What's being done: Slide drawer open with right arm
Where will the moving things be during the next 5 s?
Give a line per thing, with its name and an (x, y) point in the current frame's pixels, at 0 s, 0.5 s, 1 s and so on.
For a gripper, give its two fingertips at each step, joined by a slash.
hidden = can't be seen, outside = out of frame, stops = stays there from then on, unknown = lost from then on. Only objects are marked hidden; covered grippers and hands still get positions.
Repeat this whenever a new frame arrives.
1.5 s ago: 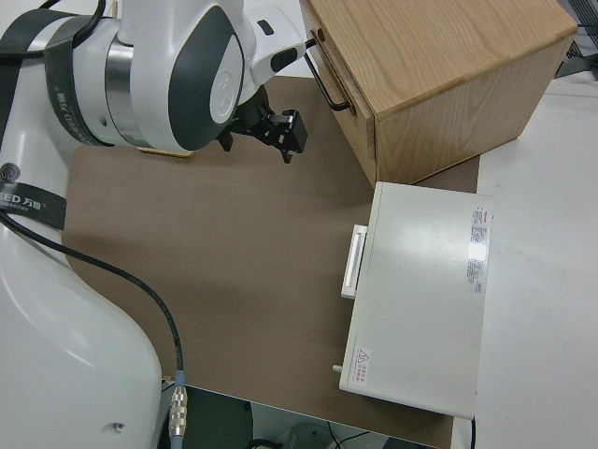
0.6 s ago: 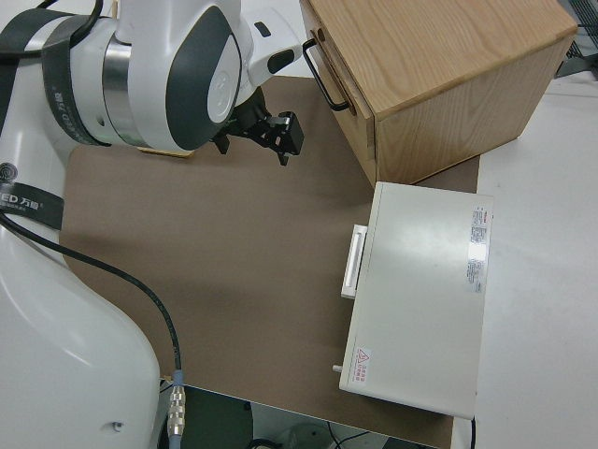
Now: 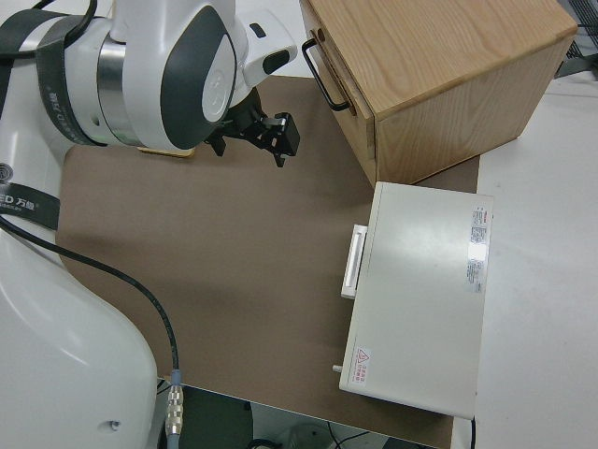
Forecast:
robot's right gripper: (281, 163)/(225, 153) (273, 164)/(217, 156) (267, 152)/(216, 159) (272, 131)/(234, 153) (262, 116)/(239, 146) (231, 101)/(229, 136) (235, 78)/(241, 115) (269, 60)/(274, 97) (279, 53)/(287, 89) (304, 46)/(311, 82) (318, 50)/(322, 83)

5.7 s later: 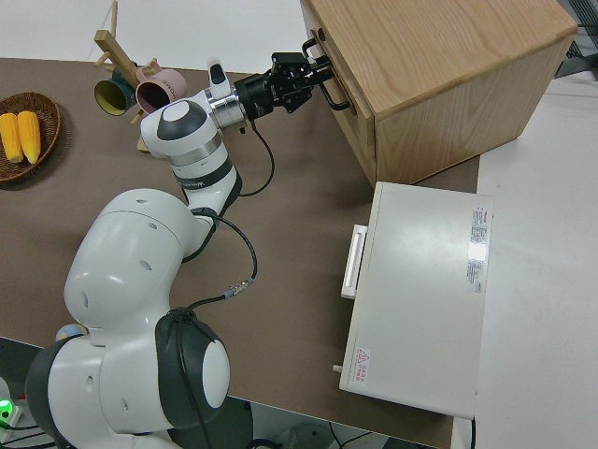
wooden drawer with black handle: (394, 58) (393, 58) (392, 59) (377, 65) (362, 72) (344, 79) (315, 91) (287, 103) (281, 106) stops
small green packet: hidden hidden hidden hidden hidden (317, 107) (287, 120) (257, 134) (251, 138) stops
robot's right gripper: (330, 58)/(332, 71) (330, 59)/(331, 71) (323, 59)/(325, 74) (322, 60)/(323, 67) (304, 67)/(306, 73) (266, 84)/(268, 90) (231, 100)/(233, 106) (203, 114)/(206, 120) (200, 115)/(204, 122) (184, 107)/(199, 135) (158, 106)/(166, 133)

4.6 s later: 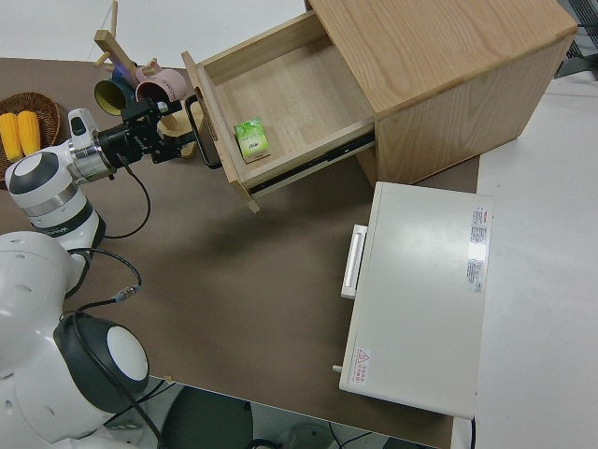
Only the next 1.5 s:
robot's right gripper: (182, 105)/(198, 133) (153, 109)/(157, 134) (157, 116)/(133, 129) (199, 115)/(153, 112)

